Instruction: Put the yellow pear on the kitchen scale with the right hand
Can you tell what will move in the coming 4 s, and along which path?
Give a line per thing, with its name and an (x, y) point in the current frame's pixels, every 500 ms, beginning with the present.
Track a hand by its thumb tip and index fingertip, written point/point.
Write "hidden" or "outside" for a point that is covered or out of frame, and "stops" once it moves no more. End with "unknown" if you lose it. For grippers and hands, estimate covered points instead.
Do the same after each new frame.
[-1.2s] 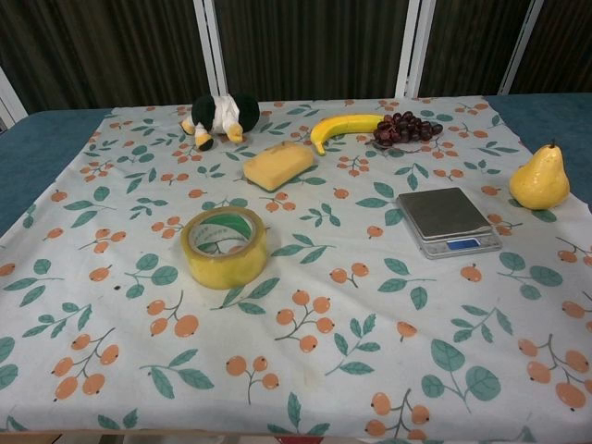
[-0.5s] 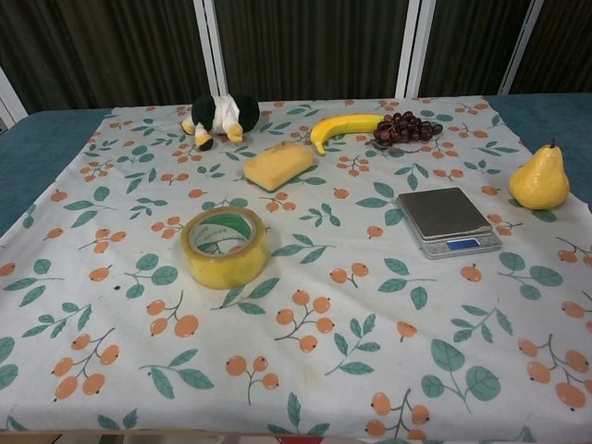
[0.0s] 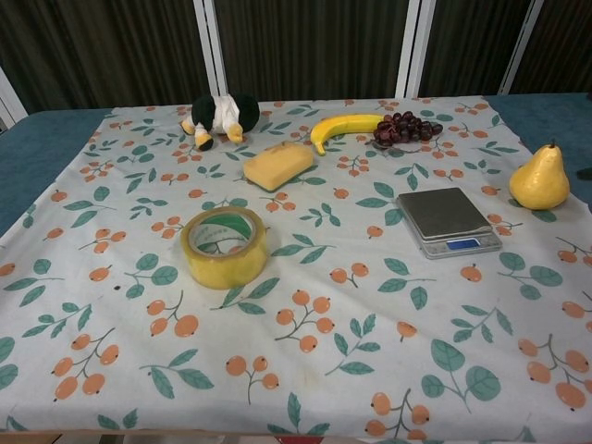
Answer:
yellow pear: (540, 180) (540, 180) (539, 180) (538, 176) (478, 164) (459, 184) (453, 192) stops
right robot hand: (577, 174)/(590, 106) (524, 195)/(529, 125) (531, 203)/(533, 156) (526, 193)/(535, 153) (470, 185)/(470, 140) (454, 206)/(448, 160) (454, 221)/(442, 160) (480, 216)/(462, 126) (510, 202)/(490, 101)

